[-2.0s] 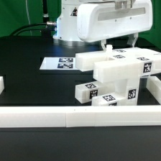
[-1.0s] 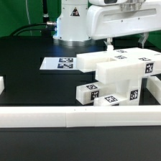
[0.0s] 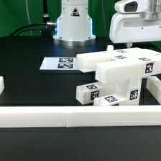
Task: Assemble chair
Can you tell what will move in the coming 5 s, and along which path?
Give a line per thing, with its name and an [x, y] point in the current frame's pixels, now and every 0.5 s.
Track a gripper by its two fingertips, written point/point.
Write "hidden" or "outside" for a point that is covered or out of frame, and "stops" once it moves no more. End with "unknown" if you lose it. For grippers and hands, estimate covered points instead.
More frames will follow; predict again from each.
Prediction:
gripper: [135, 57]/[158, 56] [135, 60]/[158, 59] [135, 62]/[157, 60] [134, 64]/[156, 63] [134, 64]/[156, 63] [135, 65]/[157, 63] [136, 65]/[159, 63] [136, 65]/[158, 63] [143, 67]/outside [141, 72]/outside [137, 72]/[159, 70]

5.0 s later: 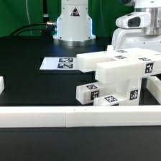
white cube nut with tags: hidden hidden hidden [151, 50] [146, 38] [140, 33] [134, 32] [132, 34] [136, 42] [132, 49] [131, 50]
gripper: [137, 72]/[159, 70] [140, 72]/[153, 71] [143, 70]/[152, 70] [144, 45]/[155, 44] [142, 42]/[153, 40] [132, 26]/[144, 25] [127, 33]/[140, 31] [124, 34]/[138, 32] [130, 45]/[143, 43] [126, 50]/[140, 49] [124, 51]/[138, 50]

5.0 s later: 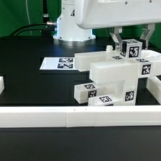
white cube nut with tags: [131, 50] [130, 50] [129, 50] [127, 51] stops
gripper: [124, 51]/[138, 50] [124, 51]/[138, 50] [121, 51]/[137, 50] [120, 51]/[136, 51] [122, 52]/[134, 52] [122, 51]/[137, 52] [113, 52]/[147, 51] [111, 53]/[147, 51] [112, 53]/[146, 50] [117, 54]/[140, 52] [121, 53]/[136, 52]

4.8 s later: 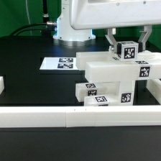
white cube nut with tags: [128, 51] [129, 51] [128, 51] [128, 52] [128, 52] [128, 52] [128, 52] [128, 52] [128, 52] [126, 52] [123, 52]
gripper: [121, 53]/[136, 52] [121, 53]/[137, 53] [118, 53]/[133, 53] [120, 53]/[131, 54] [115, 52]/[148, 51] [113, 53]/[150, 51] [113, 53]/[148, 51] [113, 54]/[146, 51] [117, 54]/[144, 50] [116, 54]/[131, 52] [115, 53]/[130, 53]

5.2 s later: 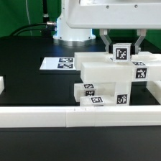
white cube nut with tags: [122, 53] [124, 53] [123, 54] [123, 54] [123, 54] [123, 54] [122, 54] [120, 54] [117, 54] [116, 55] [118, 55]
gripper: [115, 53]/[131, 54] [118, 53]/[133, 55] [120, 53]/[128, 56] [120, 53]/[125, 57] [111, 53]/[135, 57] [102, 54]/[139, 55] [100, 56]/[137, 55] [110, 56]/[126, 55] [109, 56]/[126, 56] [108, 55]/[120, 57] [112, 55]/[121, 58]

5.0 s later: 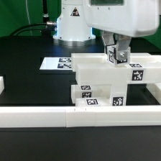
white chair assembly: [114, 80] [116, 80] [116, 80] [116, 80] [116, 80] [116, 80] [117, 80] [118, 80] [120, 80] stops
white cube nut with tags: [118, 55] [121, 55] [121, 56] [121, 56] [121, 56] [121, 56] [122, 56] [125, 56] [127, 56] [124, 57] [124, 57]
gripper: [112, 55]/[121, 58] [118, 55]/[117, 58] [118, 53]/[125, 61] [111, 52]/[133, 59] [105, 54]/[140, 58] [103, 55]/[140, 57] [116, 55]/[131, 57] [120, 54]/[130, 57] [126, 54]/[131, 58] [122, 55]/[121, 58] [125, 54]/[119, 60]

